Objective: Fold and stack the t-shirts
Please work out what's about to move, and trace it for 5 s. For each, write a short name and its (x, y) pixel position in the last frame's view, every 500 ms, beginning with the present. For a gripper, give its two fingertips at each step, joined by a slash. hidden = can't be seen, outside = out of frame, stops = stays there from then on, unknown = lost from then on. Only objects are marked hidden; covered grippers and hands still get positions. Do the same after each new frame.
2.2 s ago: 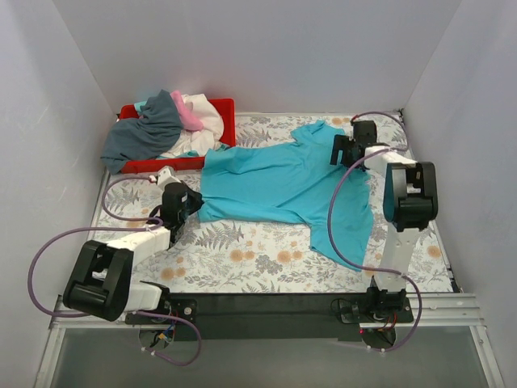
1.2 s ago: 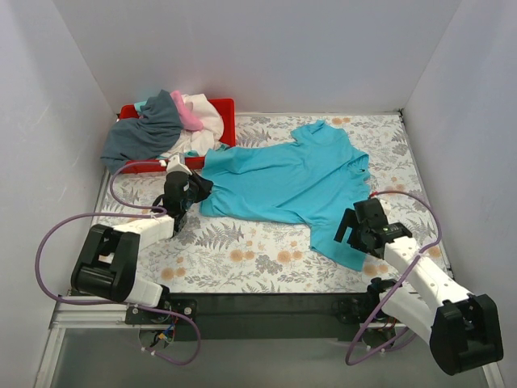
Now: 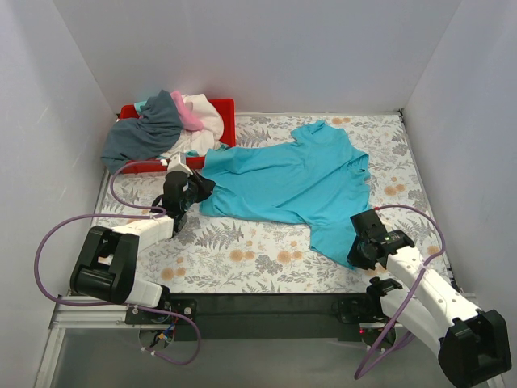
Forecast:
turquoise t-shirt: (297, 186) (297, 185) (297, 183) (296, 183) (296, 183) (296, 183) (296, 183) (296, 182) (294, 178) stops
robot's right gripper: (351, 262)/(352, 262) (349, 259)/(349, 259) (350, 224)/(350, 224) (361, 192)/(361, 192) (341, 199)/(359, 201) (335, 224)/(347, 225) (339, 226)/(341, 226) (345, 223)/(345, 223) (351, 199)/(351, 199) (371, 178)/(371, 178) (384, 191)/(384, 191)

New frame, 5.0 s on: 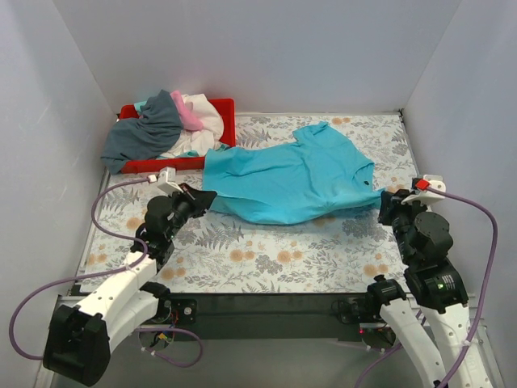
robot's left gripper: (217, 190)/(217, 190) (211, 189)/(211, 189) (207, 175)/(207, 175) (207, 178)/(207, 178) (208, 175)/(208, 175) (205, 181)/(211, 164) (205, 206)/(211, 187) (210, 210)/(214, 199) (212, 204)/(212, 204) (212, 203)/(212, 203) (208, 199)/(208, 199)
robot's right gripper: (384, 191)/(384, 191) (368, 183)/(368, 183) (380, 164)/(380, 164) (374, 169)/(374, 169) (371, 165)/(371, 165) (364, 159)/(382, 163) (369, 190)/(389, 195) (366, 206)/(384, 211) (372, 209)/(377, 211) (373, 209)/(373, 209) (382, 206)/(382, 206)

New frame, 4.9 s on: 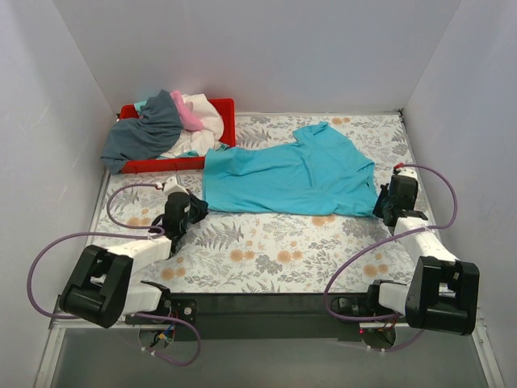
turquoise t-shirt: (294, 175) (294, 175) (294, 178) (294, 179) (294, 179) (292, 182) (289, 190) (286, 196) stops
robot's left gripper: (209, 200)/(209, 200) (203, 199)/(203, 199) (200, 202)/(202, 197) (205, 198)/(211, 183) (249, 195)/(258, 182) (246, 206)/(254, 193) (242, 213)/(249, 199) (230, 216)/(239, 201) stops
robot's right gripper: (381, 207)/(381, 207) (389, 202)/(389, 202) (393, 199)/(398, 201) (374, 188)/(387, 191) (349, 195)/(360, 197) (343, 200)/(353, 201) (340, 214)/(351, 215) (345, 186)/(358, 188) (324, 186)/(334, 186) (324, 198)/(335, 198) (328, 207)/(336, 206)

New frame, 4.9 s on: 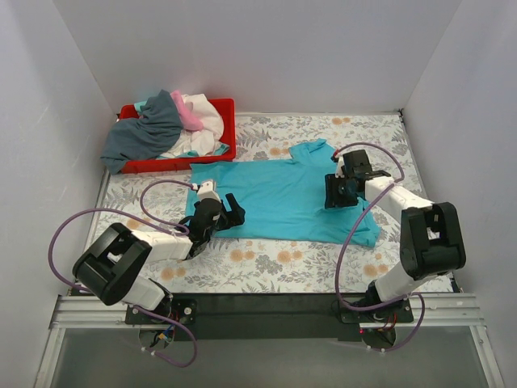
robot's left gripper: (232, 218)/(242, 204) (232, 217)/(242, 203) (232, 217)/(242, 203) (233, 216)/(243, 202) (233, 216)/(243, 202) (234, 215)/(244, 202) (233, 215)/(243, 201) (246, 209)/(259, 197) (296, 204)/(308, 196) (313, 221)/(325, 214) (311, 221)/(324, 214)
robot's right gripper: (327, 206)/(335, 205) (335, 212)/(344, 211) (327, 194)/(335, 193) (326, 201)/(334, 200) (331, 206)/(332, 206) (332, 192)/(332, 192) (327, 185)/(336, 184) (354, 177)/(369, 179) (355, 188)/(365, 191) (354, 192)/(357, 193) (361, 184)/(361, 184)

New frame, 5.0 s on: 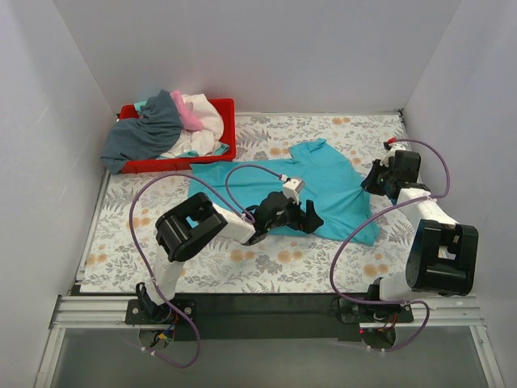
robot's left gripper: (311, 221)/(324, 214) (306, 218)/(320, 211) (281, 201)/(294, 191) (266, 206)/(279, 195) stops
robot's right gripper: (363, 184)/(363, 184) (362, 186)/(371, 188) (315, 188)/(322, 187) (317, 191)/(324, 190) (320, 191)/(322, 191) (321, 189)/(321, 189) (318, 190)/(318, 190) (315, 184)/(315, 184) (312, 181)/(323, 179) (346, 178)/(357, 179) (348, 184)/(357, 185)

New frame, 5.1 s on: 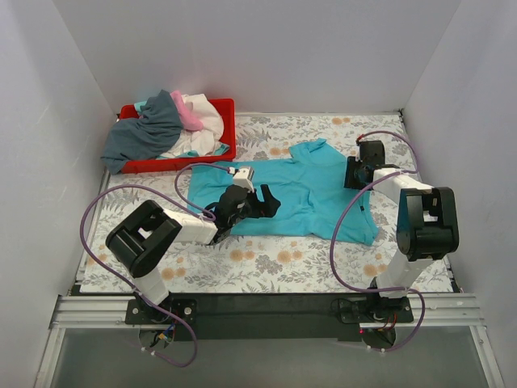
robot's right gripper: (348, 184)/(355, 185) (347, 185)/(347, 185) (353, 183)/(353, 183) (361, 196)/(365, 197) (356, 186)/(367, 188) (348, 191)/(356, 192) (347, 199)/(353, 200) (352, 196)/(353, 196) (350, 199)/(354, 200) (352, 196)/(353, 196) (353, 182)/(353, 182)

